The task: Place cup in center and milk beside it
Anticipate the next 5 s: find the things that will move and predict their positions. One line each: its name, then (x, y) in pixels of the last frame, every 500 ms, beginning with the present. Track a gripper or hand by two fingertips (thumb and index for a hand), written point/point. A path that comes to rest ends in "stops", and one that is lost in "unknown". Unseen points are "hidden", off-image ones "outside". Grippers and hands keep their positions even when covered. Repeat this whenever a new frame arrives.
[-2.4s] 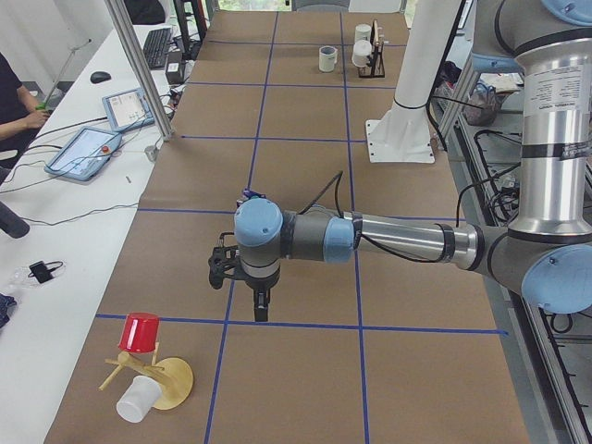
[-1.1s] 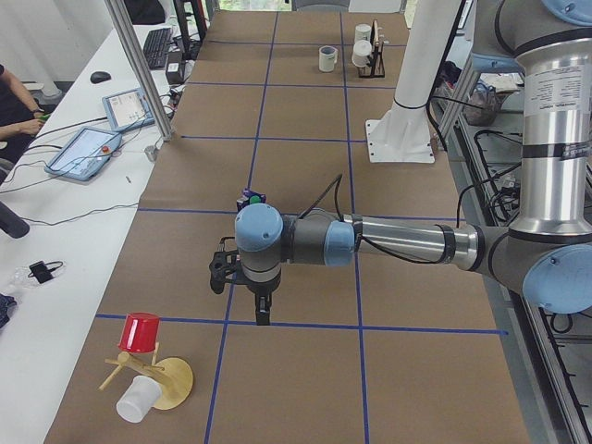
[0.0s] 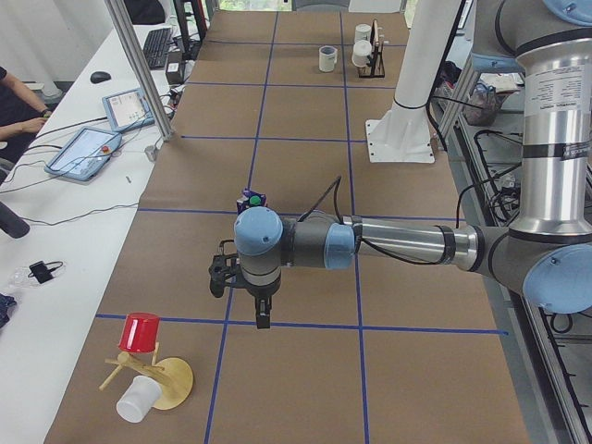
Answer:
robot's left gripper: (264, 322)/(265, 287) (264, 322)/(265, 287) (257, 317)/(260, 282) (252, 315)/(256, 281) (250, 315)/(255, 281) (255, 323)/(259, 288) stops
robot's right gripper: outside outside outside (283, 2)/outside (286, 21)/(286, 15) (305, 33)/(303, 27) (319, 41)/(316, 34) (326, 45)/(322, 37) (327, 49)/(323, 41) (327, 52)/(323, 45) (325, 51)/(325, 51)

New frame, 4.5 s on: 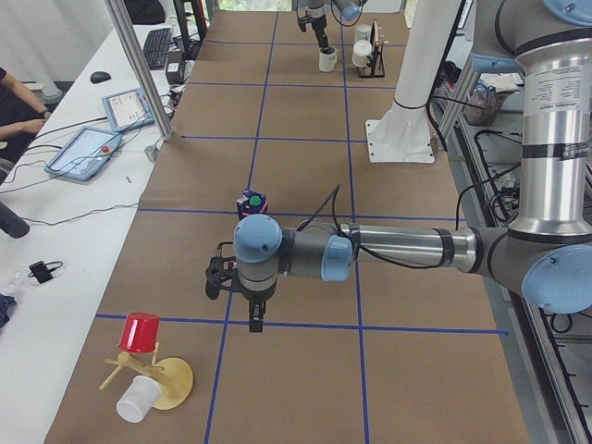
white mug: (327, 59) (327, 61) (304, 54) (276, 63) (248, 92) (253, 113) (255, 126) (255, 126) (255, 126) (255, 126) hidden
person's left hand: (47, 114)/(47, 118) (47, 114)/(47, 118) (55, 106)/(59, 108) (52, 105)/(59, 107) (41, 109)/(47, 114) (69, 84)/(75, 84) (86, 68)/(92, 66) (86, 68)/(92, 66) (86, 69)/(91, 66) (85, 69)/(91, 66) (74, 81)/(78, 81)
person's right hand: (43, 119)/(48, 122) (43, 119)/(48, 122) (26, 143)/(31, 147) (19, 153)/(23, 158) (25, 145)/(27, 151) (32, 135)/(36, 139) (37, 129)/(41, 133) (37, 130)/(41, 133) (37, 130)/(41, 134) (36, 130)/(40, 134) (39, 125)/(44, 127)
robot's left gripper: (257, 325)/(260, 290) (256, 324)/(259, 289) (253, 321)/(257, 287) (254, 322)/(258, 288) (254, 323)/(257, 288) (255, 324)/(258, 290) (254, 325)/(258, 290) (246, 287)/(251, 254) (254, 225)/(265, 199) (264, 194)/(277, 174) (256, 198)/(267, 179)
robot's right gripper: (327, 52)/(323, 44) (325, 52)/(325, 51) (305, 42)/(305, 42) (270, 45)/(270, 45) (250, 86)/(250, 86) (255, 108)/(255, 108) (255, 113)/(258, 109) (245, 96)/(252, 88) (247, 74)/(252, 67) (253, 67)/(257, 60) (254, 68)/(258, 60)

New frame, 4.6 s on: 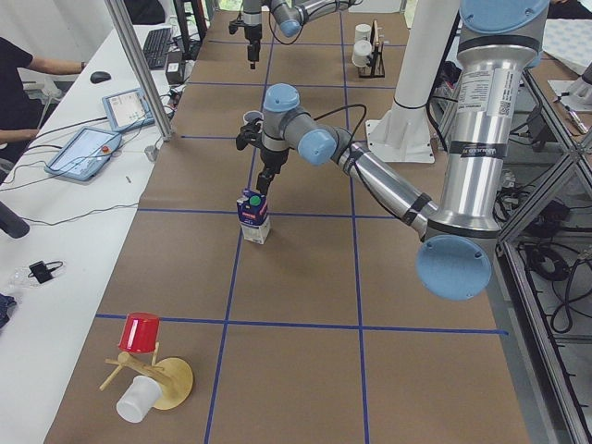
blue and white milk carton: (254, 217) (254, 217) (254, 217) (254, 217) (254, 217) (255, 217) (255, 216) (255, 215) (253, 195) (251, 171) (249, 148)
person's left hand: (85, 69)/(91, 67) (70, 85)/(73, 86) (56, 102)/(56, 105) (48, 110)/(48, 115) (49, 109)/(50, 114) (49, 108)/(51, 112) (50, 107)/(53, 110) (50, 106)/(55, 108) (50, 104)/(56, 106) (58, 96)/(64, 97) (72, 83)/(78, 82)
person's right hand: (36, 130)/(40, 134) (40, 123)/(45, 125) (45, 117)/(50, 115) (47, 113)/(53, 110) (48, 113)/(54, 109) (49, 111)/(54, 108) (49, 110)/(55, 106) (50, 108)/(56, 105) (51, 107)/(58, 105) (50, 110)/(56, 109) (47, 115)/(52, 116)
robot's left gripper: (263, 194)/(276, 174) (254, 200)/(266, 181) (249, 205)/(260, 186) (245, 207)/(256, 188) (243, 209)/(253, 190) (243, 214)/(254, 194) (246, 214)/(255, 196) (249, 211)/(255, 200) (248, 186)/(254, 176) (237, 145)/(240, 137) (234, 121)/(235, 113)

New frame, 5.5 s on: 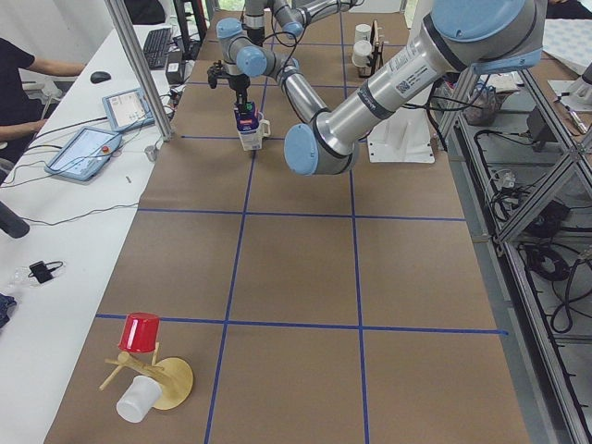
person's left hand: (85, 71)/(91, 68) (86, 69)/(91, 66) (87, 68)/(92, 65) (78, 77)/(82, 76) (60, 99)/(61, 102) (46, 116)/(44, 121) stops
robot's left gripper: (245, 118)/(246, 110) (249, 119)/(250, 112) (249, 121)/(250, 109) (244, 111)/(245, 94) (241, 142)/(241, 122) (218, 209)/(225, 187) (221, 273)/(230, 245) (248, 332)/(254, 301) (263, 350)/(266, 317) (260, 335)/(263, 302) (262, 319)/(265, 287)
robot's right gripper: (257, 70)/(260, 62) (257, 70)/(260, 62) (257, 70)/(260, 62) (261, 67)/(264, 60) (260, 61)/(263, 53) (257, 40)/(261, 31) (265, 20)/(268, 12) (279, 13)/(282, 6) (284, 6)/outside (286, 2)/outside (286, 2)/outside

